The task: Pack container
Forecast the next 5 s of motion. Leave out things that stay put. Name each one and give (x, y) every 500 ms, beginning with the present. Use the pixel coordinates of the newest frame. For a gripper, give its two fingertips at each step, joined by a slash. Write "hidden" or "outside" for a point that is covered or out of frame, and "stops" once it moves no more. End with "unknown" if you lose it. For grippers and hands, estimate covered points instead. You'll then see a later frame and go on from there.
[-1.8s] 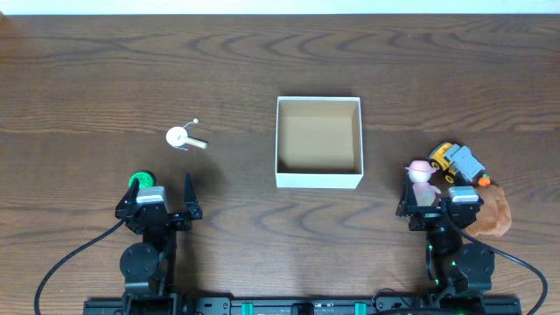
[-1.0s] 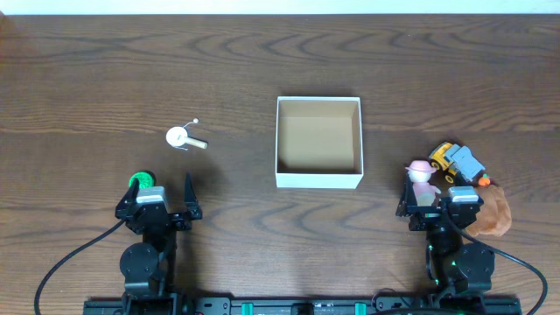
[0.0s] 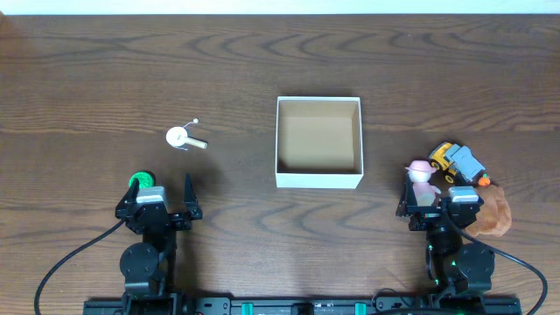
yellow and grey toy truck: (457, 163) (457, 163) (457, 163) (457, 163) (457, 163) (457, 163) (457, 163) (457, 163) (448, 144) (437, 119) (385, 97)
robot's left gripper: (138, 180)/(186, 176) (139, 180)/(186, 176) (141, 185)/(187, 178) (148, 189)/(193, 178) (153, 185)/(197, 175) (151, 175)/(196, 166) stops
robot's right gripper: (407, 175)/(455, 174) (402, 176)/(447, 174) (419, 151)/(469, 152) (453, 135)/(502, 137) (450, 150)/(489, 134) (445, 166)/(476, 152) (443, 169)/(474, 154) (445, 169)/(468, 158) (448, 166)/(465, 159) (430, 125)/(450, 122) (335, 93)/(357, 91)

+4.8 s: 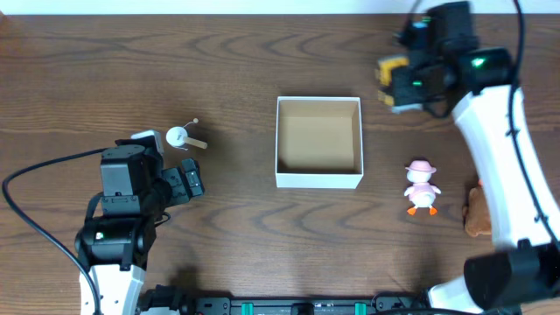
yellow and grey toy truck: (402, 84) (360, 116) (336, 136) (339, 136) stops
pink toy duck with hat: (422, 187) (422, 187) (422, 187) (422, 187) (422, 187) (422, 187) (422, 187) (421, 179) (420, 166) (391, 145) (342, 140)
robot's right gripper: (378, 86)/(400, 82) (320, 119)/(341, 119) (336, 126)/(356, 128) (337, 129)/(356, 131) (328, 124)/(359, 127) (329, 101)/(373, 102) (427, 125)/(474, 142) (398, 177)/(439, 189) (417, 191)/(424, 193) (402, 117)/(409, 117) (330, 146)/(339, 134)

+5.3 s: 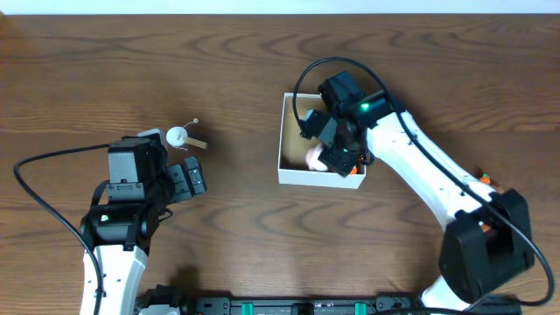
brown plush with orange top: (487, 208) (487, 208) (487, 208) (487, 208) (487, 208) (470, 190) (417, 107) (325, 123) (307, 133) stops
robot's right gripper: (329, 168)/(342, 148) (329, 164)/(346, 140) (430, 111)/(483, 120) (490, 178)/(536, 204) (468, 200)/(509, 223) (474, 203)/(482, 207) (414, 107)/(426, 105) (312, 128)/(316, 118) (307, 140)/(314, 118) (306, 141)/(322, 101) (324, 146)/(324, 145)

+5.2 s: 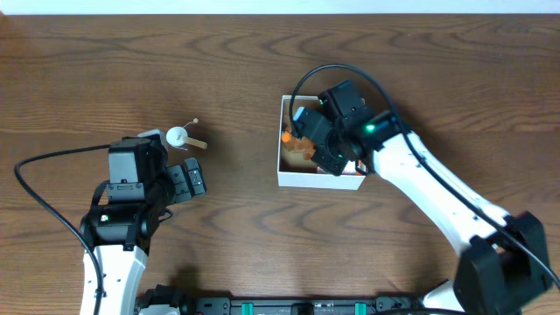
white rattle drum with wooden handle: (184, 136) (184, 136) (184, 136) (184, 136) (184, 136) hidden hidden hidden hidden (187, 140) (195, 133)
robot's left gripper: (155, 178)/(198, 168) (155, 178)/(198, 168) (155, 177)/(198, 167) (160, 172)/(205, 164) (172, 123)/(207, 99) (188, 147)/(215, 119) (186, 164)/(210, 135) (192, 158)/(205, 142) (195, 152)/(202, 144) stops
robot's right gripper: (318, 150)/(318, 150) (305, 132)/(309, 127) (301, 142)/(311, 129) (368, 106)/(411, 90) (409, 115)/(455, 113) stops

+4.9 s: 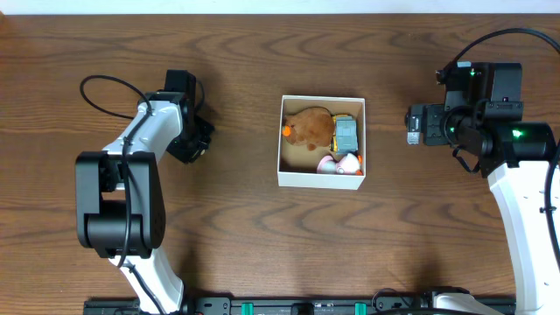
white rattle drum with wooden handle: (187, 141) (242, 86) hidden (311, 159) stops
robot's left gripper: (197, 151)/(200, 148) (247, 115)/(251, 115) (295, 141)/(312, 147) (265, 138)/(301, 148) (95, 158)/(131, 123) (101, 193)/(132, 161) (124, 209)/(154, 181) (128, 208)/(157, 180) (136, 202)/(156, 183) (138, 200)/(154, 185) (136, 193)/(149, 181)

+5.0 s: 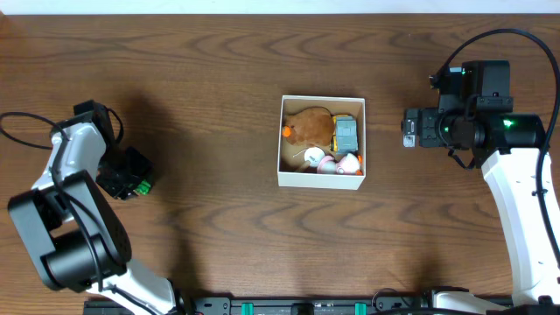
round green toy: (139, 185) (138, 186) (140, 188) (139, 187) (139, 186) hidden (285, 138) hidden (294, 164) stops
robot's left gripper: (136, 193)/(149, 181) (131, 188)/(144, 175) (137, 199)/(151, 185) (141, 198)/(150, 190) (145, 194)/(151, 188) (167, 156)/(174, 152) (273, 147)/(280, 149) (286, 155)/(306, 162) (245, 136)/(271, 140) (121, 131)/(165, 112) (111, 132)/(158, 115)
robot's right gripper: (402, 125)/(449, 123) (402, 125)/(449, 123) (402, 125)/(449, 123) (402, 125)/(449, 123) (402, 125)/(449, 123) (402, 125)/(449, 123) (402, 125)/(449, 123) (402, 125)/(449, 123) (405, 121)/(451, 119) (389, 87)/(436, 81) (395, 96)/(443, 97)

